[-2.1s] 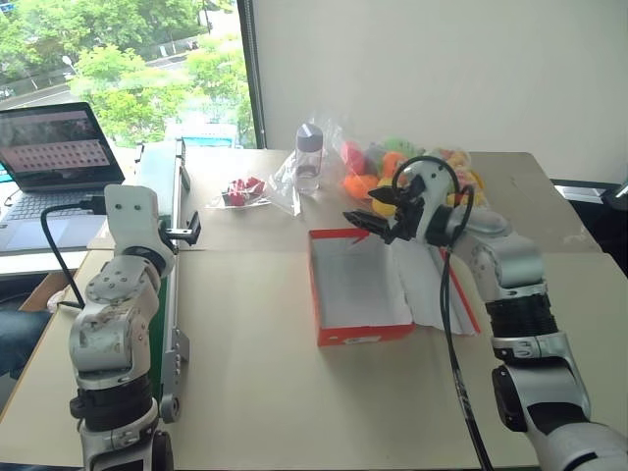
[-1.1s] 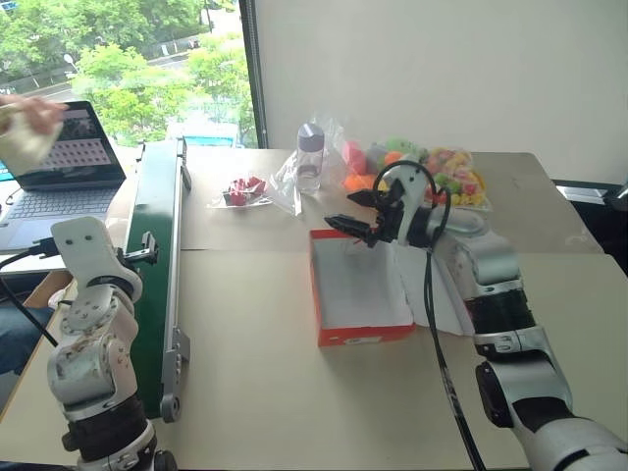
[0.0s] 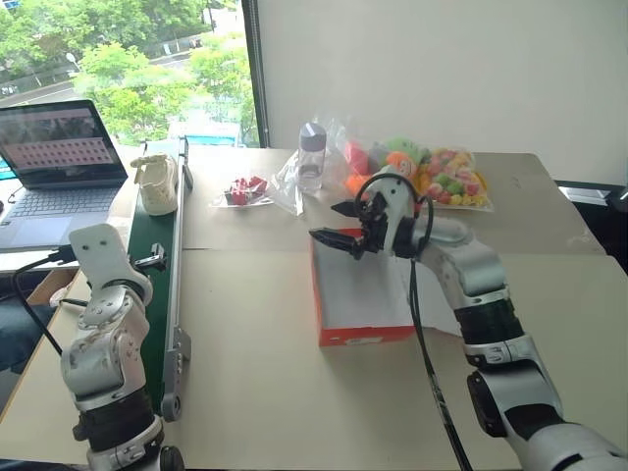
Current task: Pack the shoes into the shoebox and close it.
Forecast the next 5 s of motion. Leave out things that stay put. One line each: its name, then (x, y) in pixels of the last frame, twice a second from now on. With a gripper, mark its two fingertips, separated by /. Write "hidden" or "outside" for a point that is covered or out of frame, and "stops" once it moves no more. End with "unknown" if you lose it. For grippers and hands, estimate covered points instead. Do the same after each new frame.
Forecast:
cream perforated shoe: (158, 184) (151, 217) (160, 206) (203, 167) (325, 133) (357, 166) (367, 211) (377, 256) (376, 277) (365, 283) (361, 286)
left gripper: (106, 254)/(158, 244) (124, 256)/(164, 248) (145, 231)/(174, 227) (193, 191)/(216, 188) (310, 163)/(331, 162) (333, 186)/(356, 187) (317, 197)/(346, 211) (302, 209)/(336, 235) (294, 207)/(328, 235) (289, 203)/(324, 230) (259, 191)/(300, 213)
right gripper: (308, 232)/(330, 207) (314, 236)/(337, 210) (316, 226)/(341, 203) (324, 190)/(346, 175) (354, 95)/(359, 105) (358, 113)/(365, 123) (360, 167)/(368, 169) (362, 221)/(371, 215) (353, 237)/(365, 225) (334, 230)/(351, 212) (316, 205)/(338, 182)

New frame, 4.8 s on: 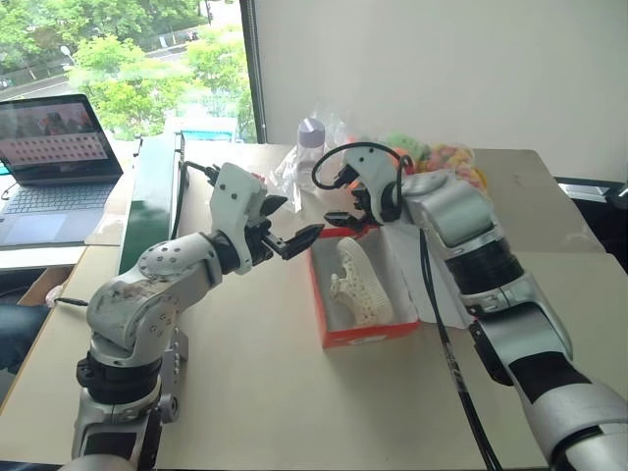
cream perforated shoe: hidden hidden (120, 140) (151, 161) (152, 190) (145, 222) (151, 228) (157, 227) (187, 172) (288, 112) (313, 104)
left gripper: (289, 198)/(325, 225) (215, 180)/(262, 195) (138, 179)/(194, 183) (85, 223)/(141, 217) (96, 232)/(147, 224) (124, 234)/(169, 225) (132, 233)/(163, 226) (138, 229)/(157, 225) (168, 171)/(180, 169) (269, 111)/(279, 109) (294, 102)/(304, 100)
right gripper: (324, 217)/(344, 194) (304, 186)/(327, 162) (285, 175)/(309, 149) (278, 207)/(297, 179) (282, 220)/(300, 190) (289, 227)/(307, 195) (290, 225)/(308, 195) (291, 225)/(310, 195) (295, 157)/(306, 155) (331, 81)/(342, 110) (334, 79)/(347, 106)

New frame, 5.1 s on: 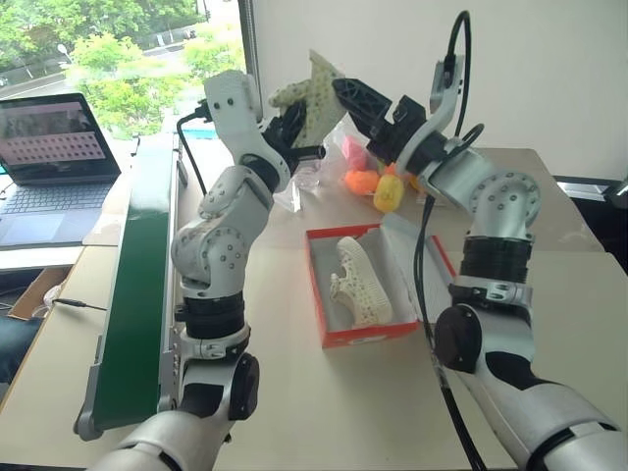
cream perforated shoe: (361, 286) (361, 286) (361, 286) (361, 286) (361, 286) (363, 287) (365, 292) (369, 291) (375, 290) (384, 286) (376, 280)
cream perforated shoe: (314, 104) (332, 108) (333, 117) (349, 141) (355, 220) (350, 257) (345, 292) (345, 291) (347, 291) (351, 289) (344, 281)
red shoebox with hinged lid: (386, 282) (386, 282) (386, 282) (386, 282) (386, 282) (386, 283) (390, 291) (391, 288) (395, 286) stops
left gripper: (295, 102)/(305, 100) (313, 109)/(323, 106) (310, 117)/(323, 115) (303, 136)/(328, 136) (283, 156)/(307, 160) (271, 168)/(294, 172) (262, 179)/(285, 184) (261, 177)/(285, 182) (264, 177)/(288, 182) (272, 177)/(296, 183) (280, 176)/(303, 183)
right gripper: (333, 81)/(345, 106) (328, 92)/(336, 107) (340, 96)/(344, 103) (363, 105)/(368, 110) (359, 182)/(366, 178) (347, 223)/(354, 217) (334, 262)/(341, 256) (328, 263)/(334, 257) (329, 265)/(335, 256) (339, 271)/(346, 248) (362, 244)/(384, 223)

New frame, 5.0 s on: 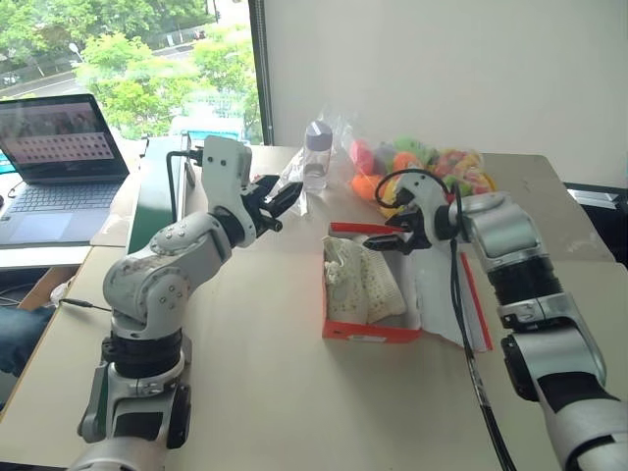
left gripper: (280, 176)/(303, 183) (269, 186)/(291, 194) (267, 191)/(289, 200) (263, 196)/(285, 205) (260, 208)/(282, 220) (267, 225)/(286, 239) (272, 239)/(289, 256) (290, 250)/(302, 270) (315, 258)/(320, 282) (328, 256)/(328, 281) (307, 237)/(310, 279)
right gripper: (362, 244)/(384, 223) (353, 218)/(362, 213) (349, 226)/(357, 221) (345, 226)/(352, 222) (334, 235)/(340, 231) (329, 249)/(335, 245) (327, 261)/(332, 257) (372, 276)/(378, 272) (431, 295)/(438, 293) (441, 383)/(448, 384) (429, 348)/(435, 347)

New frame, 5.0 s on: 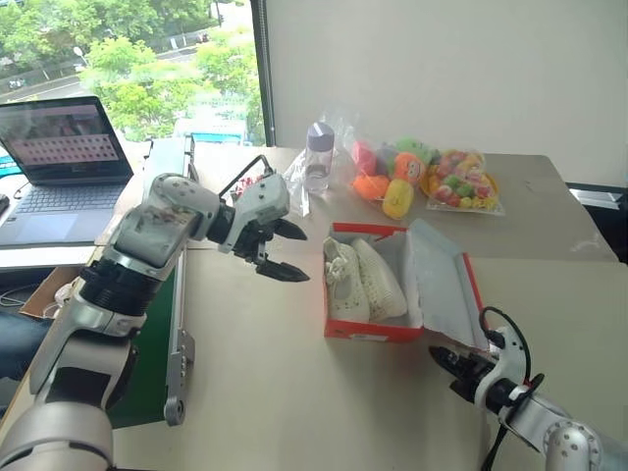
red shoebox with hinged lid: (400, 283) (422, 267) (370, 269) (372, 273) (367, 275) (368, 276) (371, 275) (375, 275) stops
left gripper: (307, 237)/(310, 279) (303, 235)/(305, 278) (299, 239)/(302, 282) (271, 250)/(280, 291) (258, 256)/(273, 296) (270, 254)/(289, 289) (280, 254)/(300, 284) (291, 255)/(313, 282) (303, 256)/(325, 280) (307, 252)/(331, 273) (305, 242)/(329, 261)
right gripper: (429, 348)/(435, 347) (467, 294)/(473, 292) (424, 235)/(429, 237) (348, 247)/(354, 246) (323, 262)/(329, 258) (330, 261)/(336, 257) (346, 252)/(352, 248) (354, 247)/(360, 243) (361, 242)/(367, 238) (360, 255)/(366, 251) (353, 267)/(359, 262)

